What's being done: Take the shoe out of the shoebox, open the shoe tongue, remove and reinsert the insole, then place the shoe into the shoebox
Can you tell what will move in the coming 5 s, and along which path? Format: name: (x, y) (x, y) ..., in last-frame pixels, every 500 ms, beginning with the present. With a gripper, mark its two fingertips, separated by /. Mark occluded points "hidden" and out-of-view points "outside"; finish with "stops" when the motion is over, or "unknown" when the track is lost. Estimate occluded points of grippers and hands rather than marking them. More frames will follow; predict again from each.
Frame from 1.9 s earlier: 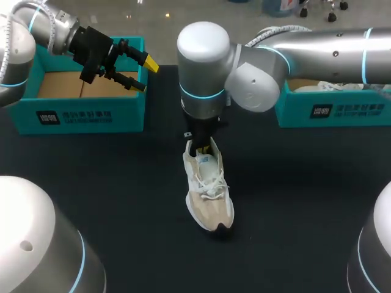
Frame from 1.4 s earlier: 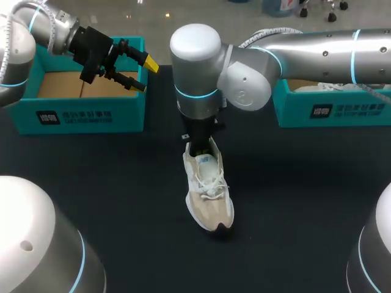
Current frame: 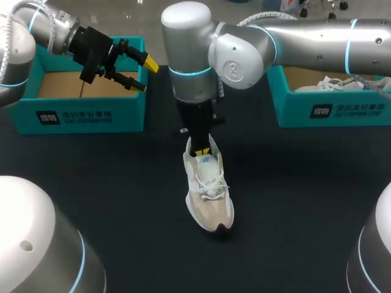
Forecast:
right gripper: (202, 157)/(205, 157) (203, 154)/(206, 154) (204, 151)/(207, 151) (203, 148)/(206, 148) (200, 146)/(203, 146) (202, 152)/(205, 151) (202, 156)/(208, 155) (196, 157)/(213, 154) (190, 158)/(219, 153) (186, 156)/(222, 150) (183, 151)/(220, 144)

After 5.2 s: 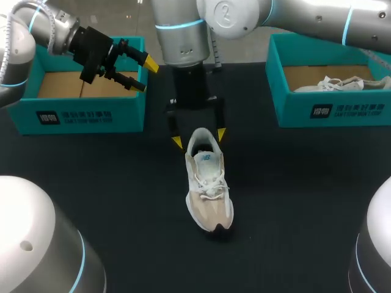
right gripper: (182, 148)/(220, 141) (192, 149)/(214, 146) (201, 151)/(209, 151) (204, 156)/(207, 156) (206, 159)/(209, 158) (206, 164)/(210, 163) (205, 163)/(208, 163) (204, 162)/(207, 161) (206, 156)/(209, 155) (206, 147)/(209, 145) (202, 133)/(205, 131)

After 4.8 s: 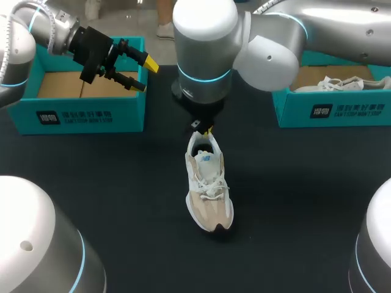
beige and white sneaker: (209, 183) (209, 183) (209, 183) (209, 183) (209, 182) (209, 181) (210, 179) (212, 146) (214, 112) (238, 93) (268, 79)
right gripper: (205, 136)/(208, 134) (197, 130)/(199, 127) (200, 129)/(200, 118) (202, 142)/(201, 123) (203, 148)/(201, 131) (204, 144)/(203, 134) (205, 140)/(204, 136) (207, 105)/(207, 101) (209, 70)/(209, 66) (228, 54)/(227, 50) (252, 43)/(250, 38)

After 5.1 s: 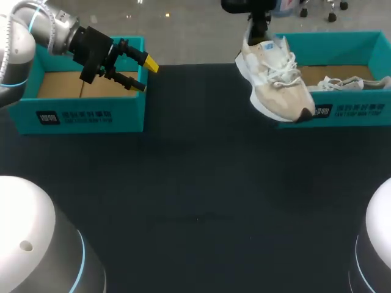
beige and white sneaker: (274, 76) (280, 72) (320, 60) (343, 51) (342, 49) (357, 45) (368, 41) (369, 37) (357, 33) (352, 29) (347, 25)
right gripper: (257, 40)/(254, 36) (264, 37)/(261, 34) (296, 29)/(293, 25) (326, 20)/(324, 16) (325, 18)/(323, 15) (341, 16)/(340, 12) (359, 13)/(359, 9) (374, 12)/(375, 8) (382, 13)/(386, 11) (385, 14)/(388, 13) (387, 15)/(390, 15)

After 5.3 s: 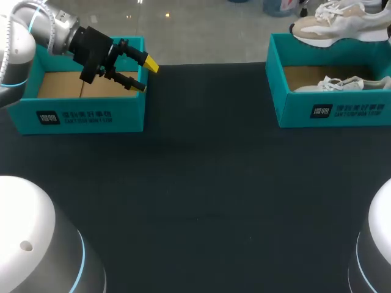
beige and white sneaker: (344, 23) (343, 34) (337, 50) (332, 61) (332, 65) stops
left gripper: (157, 70)/(144, 91) (157, 70)/(144, 91) (157, 70)/(144, 91) (157, 70)/(144, 91) (157, 70)/(144, 91) (157, 70)/(144, 91) (157, 70)/(144, 91) (157, 68)/(144, 90) (157, 55)/(145, 82) (158, 42)/(145, 75) (158, 37)/(149, 74)
right gripper: (389, 16)/(390, 16) (386, 31)/(390, 31) (381, 49)/(386, 49) (376, 61)/(381, 61) (374, 67)/(380, 68) (367, 60)/(387, 61) (366, 51)/(390, 53) (371, 52)/(390, 54) (370, 57)/(390, 60) (370, 62)/(390, 67) (370, 63)/(390, 68)

